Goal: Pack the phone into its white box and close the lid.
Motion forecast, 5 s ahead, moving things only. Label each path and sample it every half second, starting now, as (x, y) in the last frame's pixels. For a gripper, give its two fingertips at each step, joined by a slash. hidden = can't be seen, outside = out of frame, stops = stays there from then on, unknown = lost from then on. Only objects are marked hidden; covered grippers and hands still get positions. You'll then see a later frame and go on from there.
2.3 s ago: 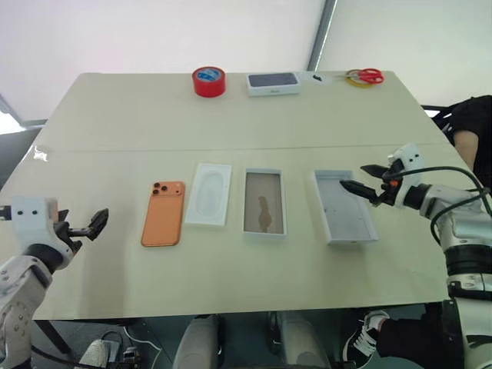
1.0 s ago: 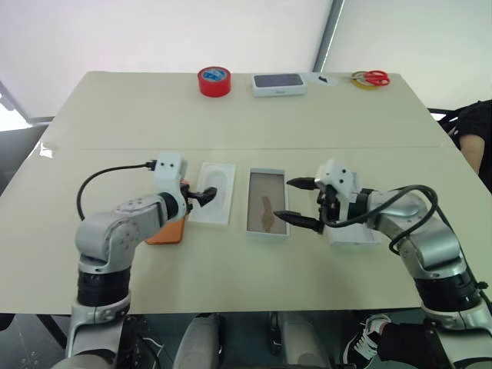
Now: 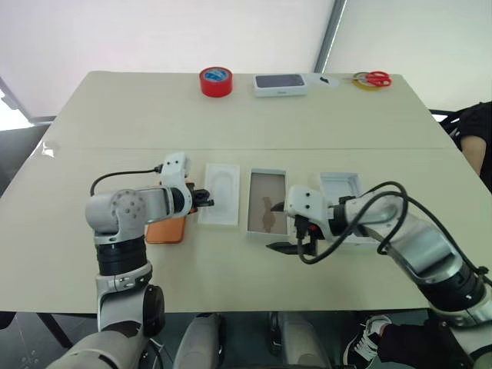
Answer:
white insert tray: (220, 194) (210, 187) (197, 178) (189, 163) (218, 182) (237, 196) (241, 195) (244, 198) (240, 198) stops
white box base with brown interior: (267, 203) (261, 203) (254, 204) (239, 200) (239, 200) (242, 200) (245, 199) (244, 199) (240, 200) stops
left gripper: (209, 194)/(213, 203) (198, 187)/(201, 195) (184, 179)/(185, 184) (175, 165)/(176, 174) (204, 183)/(204, 193) (224, 196)/(226, 206) (228, 194)/(231, 204) (236, 188)/(232, 195) (184, 181)/(162, 175) (184, 221)/(165, 204) (181, 224)/(161, 208)
right gripper: (266, 246)/(271, 209) (257, 245)/(262, 216) (249, 238)/(254, 221) (241, 232)/(244, 209) (265, 227)/(267, 201) (278, 220)/(283, 195) (270, 214)/(276, 190) (270, 214)/(276, 190) (257, 180)/(258, 177) (236, 181)/(238, 178) (237, 204)/(238, 201)

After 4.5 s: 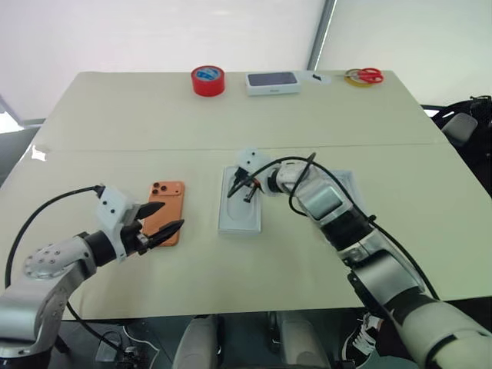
orange phone: (165, 212) (165, 212) (165, 212) (165, 212) (172, 213) (177, 208) (174, 210) (174, 206) (176, 197) (217, 189) (247, 188)
left gripper: (184, 221)/(165, 204) (181, 224)/(161, 208) (173, 219)/(157, 213) (165, 214)/(153, 217) (177, 213)/(161, 220) (186, 218)/(169, 221) (183, 207)/(169, 216) (174, 203)/(168, 209) (172, 194)/(168, 200) (213, 185)/(209, 191) (244, 183)/(239, 189)
right gripper: (236, 181)/(238, 178) (237, 204)/(238, 201) (217, 211)/(218, 207) (197, 217)/(199, 213) (186, 221)/(187, 217) (187, 222)/(188, 218) (186, 223)/(187, 220) (188, 226)/(190, 222) (202, 203)/(203, 199) (262, 198)/(262, 195) (300, 192)/(301, 190)

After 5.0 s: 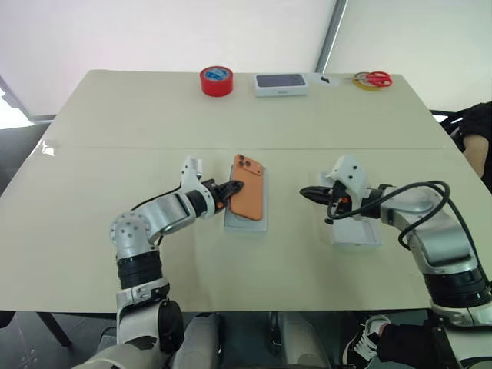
orange phone: (247, 188) (247, 193) (248, 195) (248, 196) (270, 205) (307, 219) stops
white box base with brown interior: (248, 199) (248, 199) (248, 199) (248, 199) (271, 207) (309, 221) stops
white box lid with orange phone picture: (347, 207) (347, 207) (347, 207) (347, 207) (352, 209) (361, 212) (364, 213) (366, 214) (367, 214) (362, 187) (308, 167)
left gripper: (244, 183)/(239, 189) (249, 180)/(238, 187) (220, 177)/(212, 184) (216, 190)/(213, 194) (249, 208)/(248, 211) (286, 223)/(284, 226) (283, 219)/(282, 222) (260, 211)/(258, 214) (259, 223)/(257, 226) (253, 224)/(252, 228) (231, 208)/(230, 211)
right gripper: (300, 192)/(301, 190) (299, 191)/(300, 189) (292, 192)/(293, 189) (275, 197)/(276, 194) (289, 207)/(290, 204) (326, 220)/(327, 216) (331, 223)/(336, 211) (341, 221)/(353, 206) (340, 220)/(346, 212) (338, 193)/(342, 189) (295, 169)/(299, 166)

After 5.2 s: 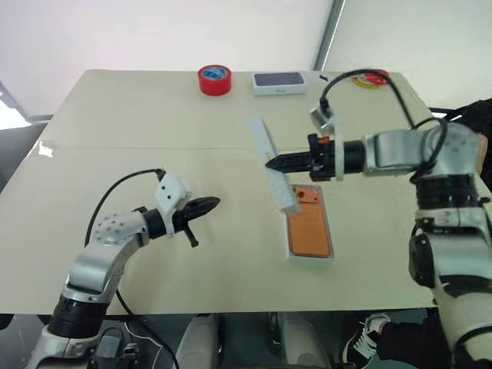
white box lid with orange phone picture: (274, 165) (273, 187) (278, 202) (291, 211) (292, 211) (305, 214) (312, 218) (313, 220) stops
left gripper: (220, 199)/(218, 202) (242, 196)/(241, 199) (268, 194)/(267, 198) (273, 195)/(271, 198) (261, 204)/(259, 207) (280, 211)/(278, 214) (286, 216)/(284, 219) (287, 218)/(285, 221) (283, 218)/(281, 221) (294, 205)/(293, 208) (289, 197)/(288, 200)
right gripper: (265, 165)/(270, 163) (276, 176)/(280, 173) (300, 180)/(301, 178) (324, 182)/(325, 179) (324, 202)/(325, 198) (327, 211)/(329, 207) (334, 215)/(336, 211) (335, 217)/(336, 214) (331, 217)/(333, 213) (330, 233)/(331, 230) (324, 222)/(325, 219)

